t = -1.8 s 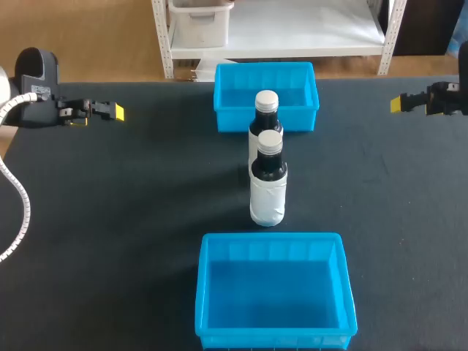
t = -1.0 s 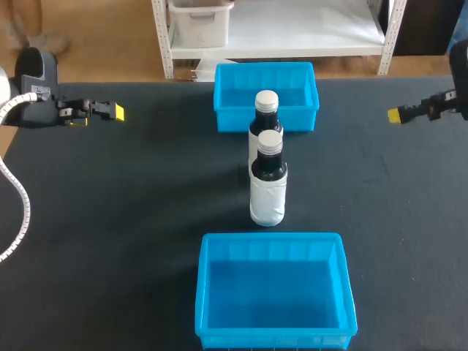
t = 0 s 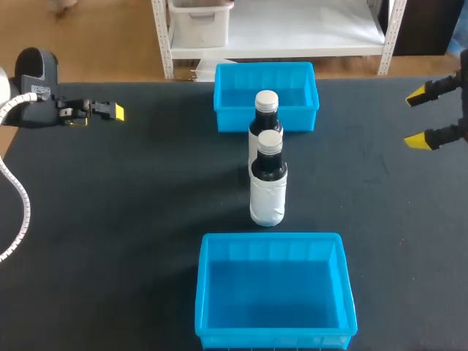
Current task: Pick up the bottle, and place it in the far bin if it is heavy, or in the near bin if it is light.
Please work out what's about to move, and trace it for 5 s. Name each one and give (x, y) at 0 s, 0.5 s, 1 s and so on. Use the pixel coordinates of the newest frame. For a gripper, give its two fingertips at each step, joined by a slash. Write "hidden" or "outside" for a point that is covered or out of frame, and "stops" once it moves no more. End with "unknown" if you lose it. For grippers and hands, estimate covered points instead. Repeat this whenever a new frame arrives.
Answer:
dark bottle with white wrap and cap: (268, 181) (268, 181) (268, 181) (268, 181) (268, 181) (268, 182) (268, 182) (268, 183) (271, 174) (277, 155) (268, 181)
robot's right gripper: (406, 141)/(408, 104) (375, 151)/(355, 114) (340, 155)/(321, 121) (308, 168)/(297, 131) (286, 176)/(277, 139) (271, 179)/(267, 143) (264, 178)/(261, 142) (261, 172)/(259, 152) (260, 166)/(258, 149) (272, 136)/(268, 116) (267, 163)/(260, 139)

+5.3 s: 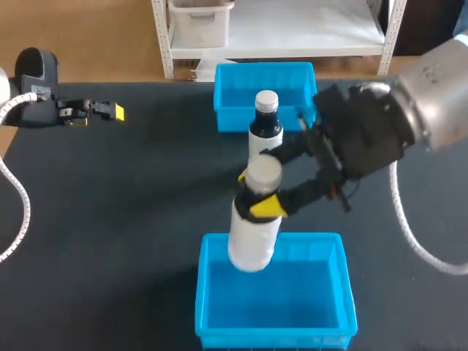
dark bottle with white wrap and cap: (257, 216) (244, 258) (243, 264) (246, 262) stops
robot's right gripper: (251, 208)/(242, 183) (236, 257)/(226, 232) (236, 253)/(226, 230) (240, 251)/(230, 229) (239, 255)/(229, 233) (238, 255)/(228, 234) (247, 265)/(226, 221) (293, 241)/(278, 198) (340, 188)/(330, 149) (329, 145)/(323, 111) (295, 126)/(290, 96)

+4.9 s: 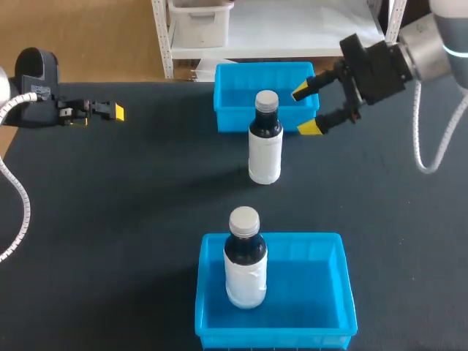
dark bottle with white wrap and cap: (265, 140) (265, 140) (265, 140) (265, 140) (266, 140) (273, 133) (289, 116) (309, 144) (315, 196) (311, 224) (306, 245)
robot's right gripper: (300, 130)/(295, 99) (280, 123)/(273, 95) (268, 128)/(260, 101) (261, 133)/(254, 106) (260, 125)/(256, 112) (263, 120)/(259, 107) (285, 97)/(278, 82) (313, 124)/(302, 106) (314, 187)/(302, 166) (313, 227)/(301, 205) (304, 243)/(293, 221)

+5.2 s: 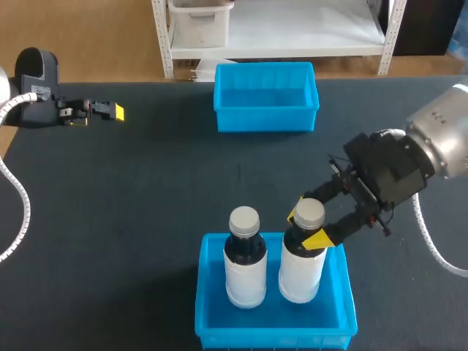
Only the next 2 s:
robot's right gripper: (302, 243)/(290, 223) (301, 245)/(289, 225) (300, 249)/(288, 229) (303, 255)/(286, 227) (320, 250)/(294, 207)

